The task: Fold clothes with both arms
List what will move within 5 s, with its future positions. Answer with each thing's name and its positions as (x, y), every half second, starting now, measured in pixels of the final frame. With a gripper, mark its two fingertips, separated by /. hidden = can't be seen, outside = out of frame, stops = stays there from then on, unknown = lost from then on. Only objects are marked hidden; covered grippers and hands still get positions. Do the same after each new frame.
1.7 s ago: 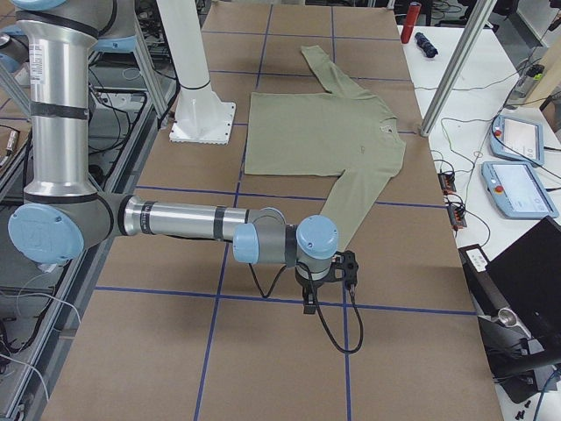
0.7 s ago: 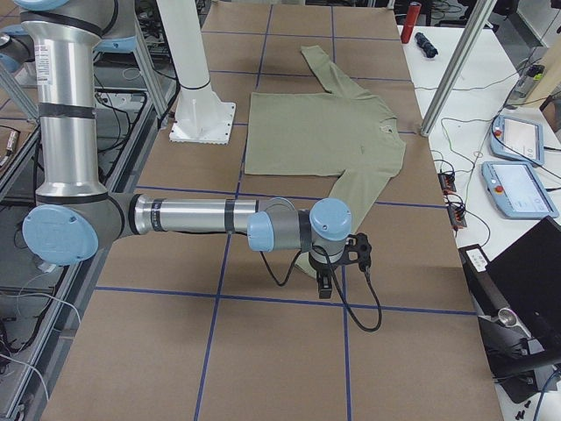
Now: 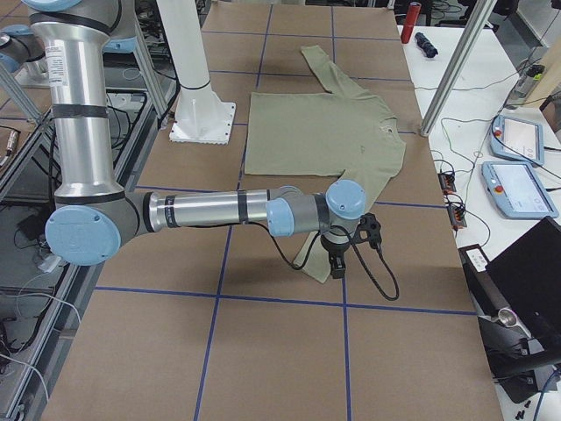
robot's right gripper: (328, 244)/(334, 273) (326, 250)/(334, 278) (324, 261)/(332, 287) (319, 255)/(327, 279) (312, 259)/(319, 284) (308, 260)/(315, 284) (307, 260)/(314, 282) (309, 267)/(312, 276) (310, 264)/(310, 265) (309, 240)/(309, 241) (334, 194)/(334, 195)

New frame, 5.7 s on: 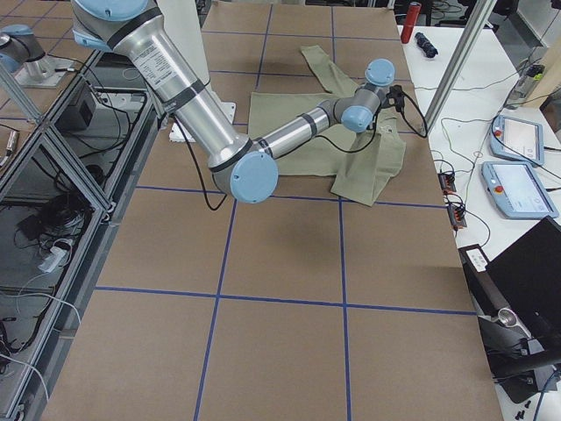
robot's left gripper: outside/(325, 2) outside/(325, 2) outside/(323, 3) outside/(322, 3) outside/(322, 4) outside/(322, 4) (324, 4)/(323, 10) (317, 27)/(319, 32) (313, 37)/(316, 44) (309, 43)/(312, 51) (309, 44)/(311, 52)
robot's right gripper: (365, 123)/(365, 124) (365, 77)/(366, 78) (342, 75)/(342, 76) (340, 86)/(340, 86) (350, 71)/(352, 75) (344, 63)/(350, 76) (339, 66)/(344, 80) (339, 72)/(341, 85) (333, 97)/(335, 111) (330, 106)/(332, 121) (331, 105)/(332, 120)

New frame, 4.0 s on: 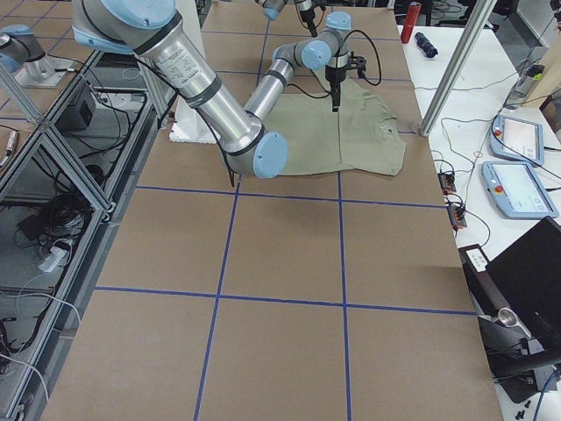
robot's left gripper: (313, 37)/(316, 43) (309, 43)/(312, 50) (309, 44)/(311, 52) (309, 47)/(311, 51) (311, 49)/(311, 49) (312, 44)/(312, 45) (326, 48)/(326, 48) (349, 54)/(349, 55) (367, 65)/(368, 65) (353, 105)/(354, 105) (346, 125)/(346, 125)
robot's right gripper: (333, 96)/(335, 110) (330, 106)/(332, 121) (331, 105)/(332, 120) (331, 104)/(332, 119) (330, 104)/(331, 119) (325, 114)/(326, 130) (312, 131)/(313, 148) (304, 147)/(304, 165) stops

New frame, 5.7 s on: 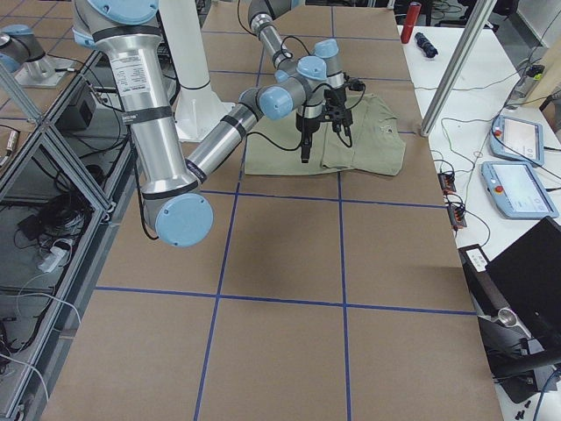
robot's left gripper: (340, 134)/(347, 137) (341, 125)/(350, 130) (332, 98)/(336, 104) (313, 63)/(314, 71) (308, 52)/(308, 59) stops
robot's right gripper: (306, 144)/(305, 162) (306, 144)/(304, 163) (296, 139)/(294, 157) (279, 142)/(276, 158) (260, 154)/(257, 170) (254, 163)/(251, 177) (252, 164)/(250, 179) (249, 166)/(247, 181) (248, 167)/(246, 180) (248, 169)/(246, 179) (248, 171)/(247, 172)

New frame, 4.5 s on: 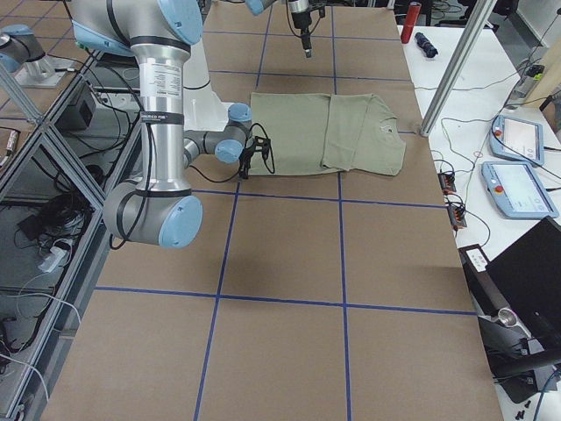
robot's left gripper: (309, 51)/(309, 58) (309, 51)/(309, 59) (304, 55)/(305, 63) (268, 79)/(270, 87) (257, 86)/(260, 96) (258, 89)/(261, 99) (257, 89)/(260, 100) (254, 91)/(256, 101) (252, 94)/(254, 101) (251, 98)/(251, 98) (250, 88)/(250, 88)
robot's right gripper: (248, 169)/(246, 178) (248, 170)/(248, 171) (249, 161)/(249, 162) (254, 154)/(254, 154) (257, 152)/(257, 153) (258, 150)/(258, 151) stops

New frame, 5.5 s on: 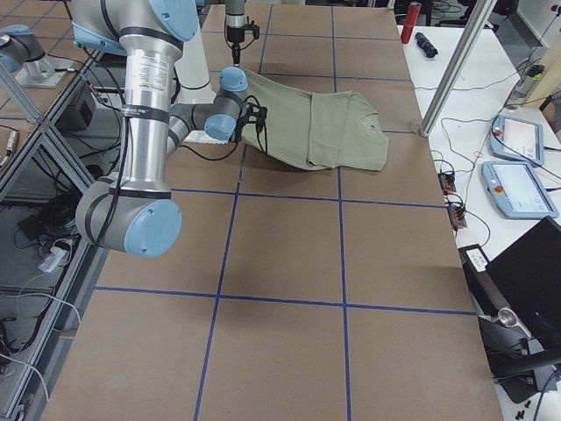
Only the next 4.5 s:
olive green long-sleeved shirt: (309, 125) (306, 128) (314, 129) (321, 129) (325, 128) stops
robot's left gripper: (236, 72)/(236, 72) (230, 63)/(230, 64) (267, 56)/(267, 57) (300, 62)/(300, 63) (318, 64)/(319, 65) (331, 73)/(331, 73) (342, 78)/(342, 79) (345, 81)/(345, 82) (344, 80)/(347, 84) (342, 73)/(348, 82)
robot's right gripper: (239, 139)/(239, 140) (239, 129)/(239, 130) (283, 120)/(283, 120) (326, 120)/(326, 121) (347, 134)/(347, 135) (357, 139)/(357, 140) (365, 138)/(365, 138) (368, 138)/(368, 139) (370, 138)/(369, 143) (364, 131)/(361, 148)

